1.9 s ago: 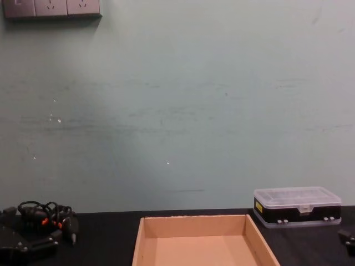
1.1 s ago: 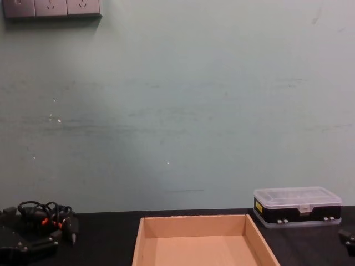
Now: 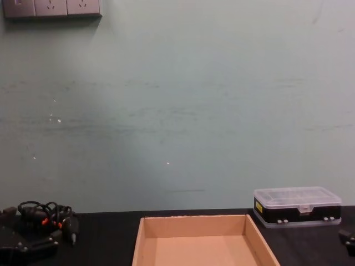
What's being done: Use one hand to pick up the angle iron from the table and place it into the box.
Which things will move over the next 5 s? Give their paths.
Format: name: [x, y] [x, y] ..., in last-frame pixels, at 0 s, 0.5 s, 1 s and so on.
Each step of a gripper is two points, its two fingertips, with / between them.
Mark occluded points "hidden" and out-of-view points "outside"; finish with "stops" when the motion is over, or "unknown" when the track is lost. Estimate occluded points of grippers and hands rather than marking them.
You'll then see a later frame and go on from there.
robot's right gripper: [344, 237]/outside [344, 237]/outside [336, 234]/outside [331, 211]/outside [339, 256]/[339, 202] outside/[328, 262] outside outside outside outside outside

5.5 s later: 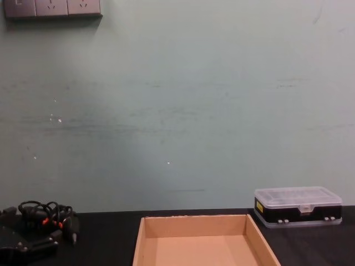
silver angle iron: hidden hidden [260, 210] [245, 220] [230, 239] [231, 250] hidden hidden hidden hidden [242, 262]
robot's right gripper: outside outside [266, 225]/[272, 204] [239, 220]/[249, 205] [221, 245]/[233, 231] [224, 251]/[237, 237] [229, 253]/[242, 239] [226, 261]/[247, 238] [232, 223]/[261, 197] [250, 224]/[271, 185] outside/[262, 247]

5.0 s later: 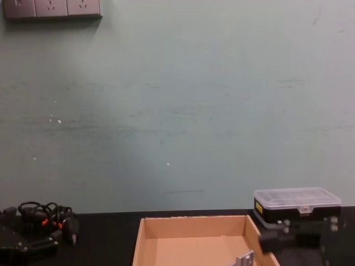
silver angle iron: hidden hidden hidden hidden hidden hidden hidden hidden hidden [207, 211] [189, 235]
robot's right gripper: outside/[262, 247] outside outside outside outside outside outside outside/[235, 263] [239, 204]/[251, 188] [198, 217]/[211, 203] [179, 242]/[193, 228]

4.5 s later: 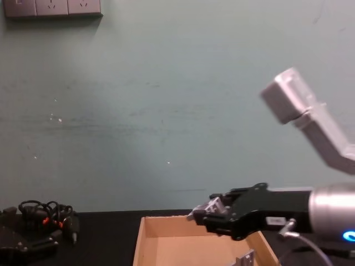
silver angle iron: [207, 211] [189, 235] [196, 253] [202, 260] [205, 264] stops
robot's right gripper: [198, 217]/[211, 203] [179, 242]/[193, 228] [186, 260]/[200, 245] [180, 264]/[205, 239] [183, 229]/[216, 202] [195, 248]/[223, 207] outside/[221, 262] outside outside outside outside

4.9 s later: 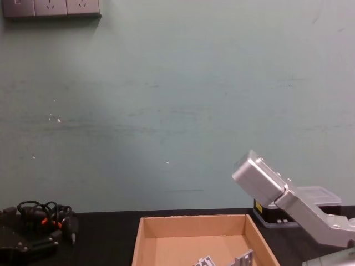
silver angle iron: hidden hidden hidden hidden [186, 239] [177, 227] [164, 214] [160, 237] [167, 250] [173, 261] [174, 263]
robot's right gripper: outside outside outside outside outside [178, 214]/[190, 199] [152, 222]/[165, 209] [150, 245]/[164, 231] [157, 260]/[170, 245] [158, 265]/[173, 248] [152, 264]/[180, 233]

